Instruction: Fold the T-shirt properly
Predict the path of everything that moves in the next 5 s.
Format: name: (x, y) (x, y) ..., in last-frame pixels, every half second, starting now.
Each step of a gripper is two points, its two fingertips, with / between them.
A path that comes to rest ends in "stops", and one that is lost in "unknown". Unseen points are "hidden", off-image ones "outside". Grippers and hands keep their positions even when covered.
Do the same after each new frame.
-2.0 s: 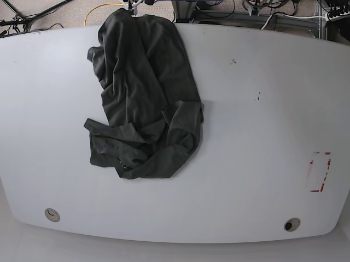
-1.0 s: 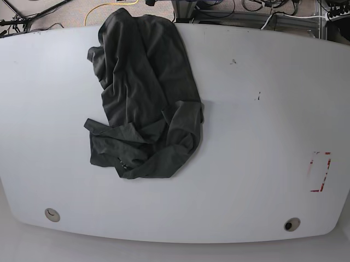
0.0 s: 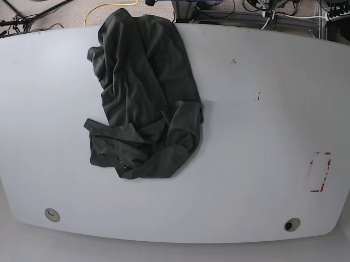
robot's left gripper: (268, 8)/(255, 5) (268, 11)/(255, 8) (268, 13)/(254, 9) (267, 17)/(252, 12) (275, 18)/(260, 14) (283, 25)/(267, 22) (282, 34)/(265, 30) (280, 38)/(263, 34) (283, 67)/(263, 63) (282, 85)/(261, 81) (283, 92)/(262, 88)
robot's right gripper: outside outside outside outside outside (114, 2)/(111, 2) (109, 8)/(107, 8) (94, 11)/(91, 11) (104, 35)/(102, 35) (110, 44)/(107, 44) (119, 49)/(111, 49)

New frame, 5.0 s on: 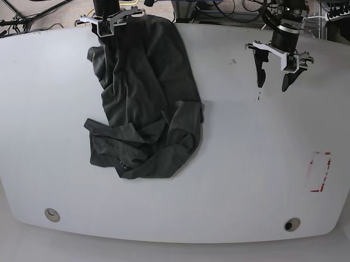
robot's left gripper: (283, 92)/(262, 88) (283, 92)/(262, 88) (280, 98)/(257, 93) (280, 99)/(257, 95) (271, 104)/(248, 98) (273, 105)/(249, 99) (273, 102)/(250, 96) (273, 102)/(250, 95) (273, 104)/(250, 97) stops
robot's right gripper: (119, 49)/(111, 49) (127, 45)/(108, 47) (119, 75)/(97, 75) (128, 87)/(106, 89) (119, 91)/(98, 91) (117, 112)/(95, 114) (122, 101)/(101, 102) (131, 89)/(110, 89) (158, 71)/(138, 78) (148, 86)/(127, 91) (156, 84)/(135, 89)

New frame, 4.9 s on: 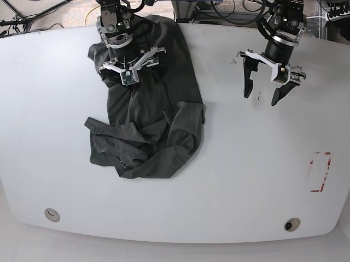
dark grey T-shirt: (147, 99) (147, 99) (147, 99) (149, 98) (144, 97) (138, 99) (137, 107) (138, 112) (138, 112) (136, 120) (133, 129)
robot's left gripper: (272, 104)/(249, 98) (273, 105)/(249, 99) (273, 105)/(249, 98) (273, 105)/(250, 98) (274, 106)/(250, 99) (271, 110)/(248, 102) (266, 117)/(243, 110) (260, 120)/(236, 112) (250, 117)/(227, 108) (259, 122)/(236, 114) (254, 142)/(230, 134)
robot's right gripper: (155, 84)/(134, 89) (160, 82)/(140, 87) (162, 81)/(142, 87) (156, 83)/(155, 84) (147, 84)/(145, 85) (134, 91)/(133, 91) (130, 116)/(129, 116) (128, 125)/(126, 126) (128, 123)/(127, 123) (123, 134)/(121, 134) (110, 165)/(108, 166)

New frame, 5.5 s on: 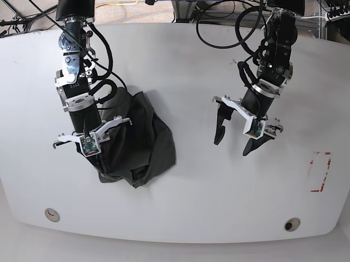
dark grey T-shirt: (130, 139) (127, 140) (124, 149) (119, 156) (114, 156) (111, 152) (108, 148) stops
robot's left gripper: (244, 155)/(220, 145) (235, 155)/(211, 146) (216, 148)/(193, 136) (193, 142)/(171, 127) (185, 132)/(166, 117) (173, 132)/(155, 116) (164, 142)/(145, 127) (159, 144)/(141, 130) (162, 140)/(144, 128) (160, 140)/(141, 129) (151, 139)/(146, 136)
robot's right gripper: (105, 171)/(103, 171) (100, 175)/(99, 175) (104, 192)/(103, 192) (95, 208)/(93, 209) (84, 194)/(82, 194) (77, 189)/(76, 190) (81, 195)/(80, 195) (81, 190)/(79, 190) stops

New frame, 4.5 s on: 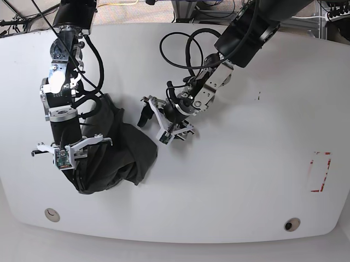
dark grey T-shirt: (109, 148) (109, 148) (110, 148) (112, 147) (113, 147) (114, 146) (118, 143) (119, 140) stops
robot's left gripper: (160, 140)/(141, 129) (151, 139)/(146, 136) (161, 151)/(147, 143) (175, 161)/(159, 156) (165, 156)/(165, 156) (171, 159)/(159, 155) (184, 145)/(178, 143) (187, 146)/(180, 144) (181, 145)/(175, 143) (170, 133)/(159, 128) (158, 127)/(144, 118)
robot's right gripper: (80, 188)/(79, 188) (82, 188)/(80, 188) (83, 188)/(81, 188) (84, 187)/(82, 187) (84, 186)/(82, 186) (84, 184)/(83, 184) (97, 160)/(95, 160) (97, 164)/(95, 164) stops

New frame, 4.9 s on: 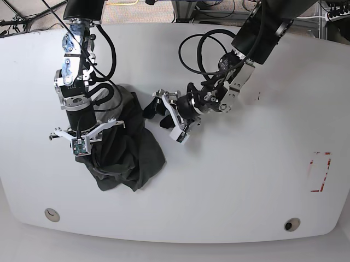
dark grey T-shirt: (119, 139) (119, 139) (119, 139) (121, 139) (125, 140) (136, 143) (153, 147) (178, 182) (194, 212) (199, 209) (196, 165)
robot's left gripper: (161, 128)/(147, 120) (144, 118)/(131, 108) (138, 117)/(128, 110) (138, 114)/(137, 113) (152, 117)/(151, 116) (186, 128)/(185, 127) (225, 155)/(224, 154) (248, 212)/(247, 211) outside (285, 241)/(284, 241) (267, 159)/(266, 158)
robot's right gripper: (96, 166)/(94, 166) (96, 166)/(94, 166) (97, 166)/(95, 166) (97, 166)/(95, 166) (97, 165)/(95, 165) (96, 167)/(95, 167) (98, 186)/(96, 187) (112, 221)/(111, 221) outside (113, 222)/(111, 223) (126, 157)/(125, 158)

